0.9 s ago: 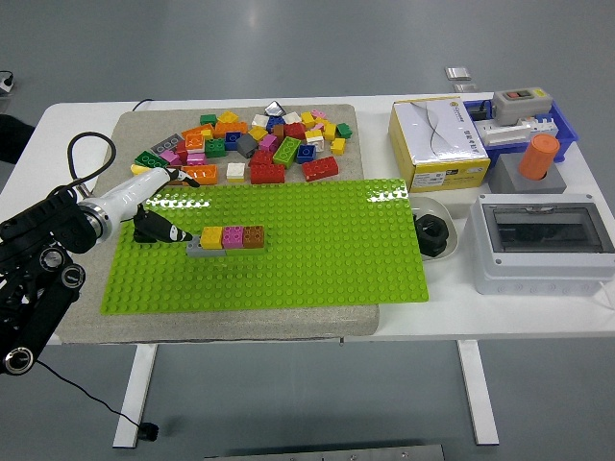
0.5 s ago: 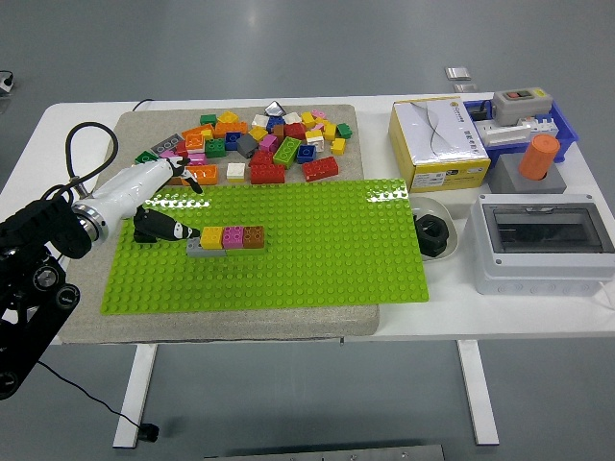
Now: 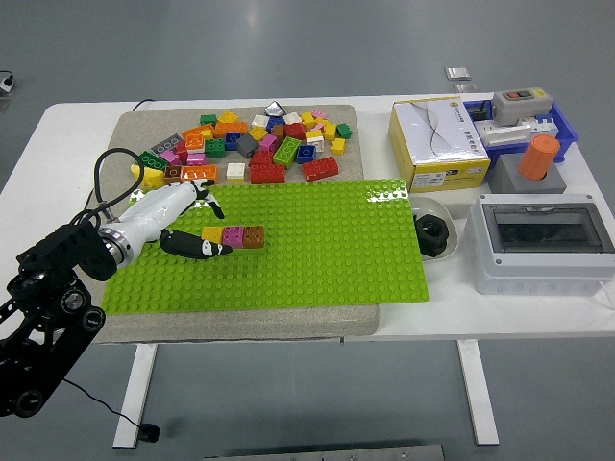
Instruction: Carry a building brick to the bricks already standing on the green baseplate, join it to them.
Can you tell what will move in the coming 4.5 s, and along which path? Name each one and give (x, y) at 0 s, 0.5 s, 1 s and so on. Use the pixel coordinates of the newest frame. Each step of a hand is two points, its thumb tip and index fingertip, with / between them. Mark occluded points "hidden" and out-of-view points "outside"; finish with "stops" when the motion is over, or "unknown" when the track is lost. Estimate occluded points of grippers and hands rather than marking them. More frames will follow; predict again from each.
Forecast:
white and black robot hand: (232, 250)/(223, 217) (228, 254)/(218, 228) (224, 256)/(213, 232) (226, 259)/(216, 236) (226, 260)/(217, 239) (209, 245)/(201, 225) (153, 211)/(157, 184) (111, 229)/(123, 189) (92, 222)/(108, 169) (86, 236)/(100, 170)

